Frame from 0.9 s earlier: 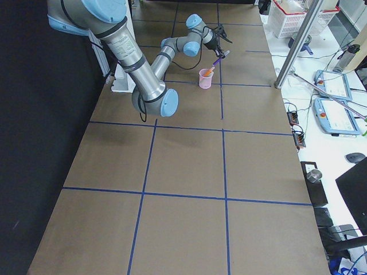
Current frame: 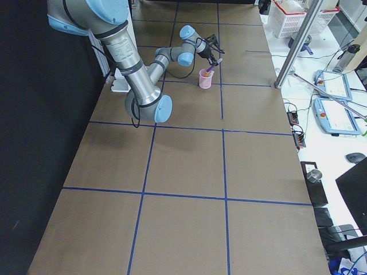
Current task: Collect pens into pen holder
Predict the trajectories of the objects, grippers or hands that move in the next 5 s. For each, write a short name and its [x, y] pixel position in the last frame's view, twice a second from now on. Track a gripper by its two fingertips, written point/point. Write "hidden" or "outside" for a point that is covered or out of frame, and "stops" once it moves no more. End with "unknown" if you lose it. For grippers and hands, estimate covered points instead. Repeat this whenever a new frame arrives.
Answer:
purple pen: [214, 65] [213, 68] [211, 70] [210, 72] [209, 74] stops
robot's left gripper: outside/[213, 1] outside/[206, 1] outside/[203, 1] outside/[203, 1] outside/[203, 1] outside/[203, 1] outside/[202, 0] outside stops
robot's right gripper: [217, 63]/[217, 65] [214, 66]/[215, 68] [213, 68]/[214, 70] [210, 59]/[213, 67] [215, 54]/[218, 65] [225, 69]/[228, 81] [227, 112]/[234, 127] [213, 156]/[220, 174] [189, 180]/[195, 200] [186, 180]/[189, 200] [188, 177]/[190, 197]

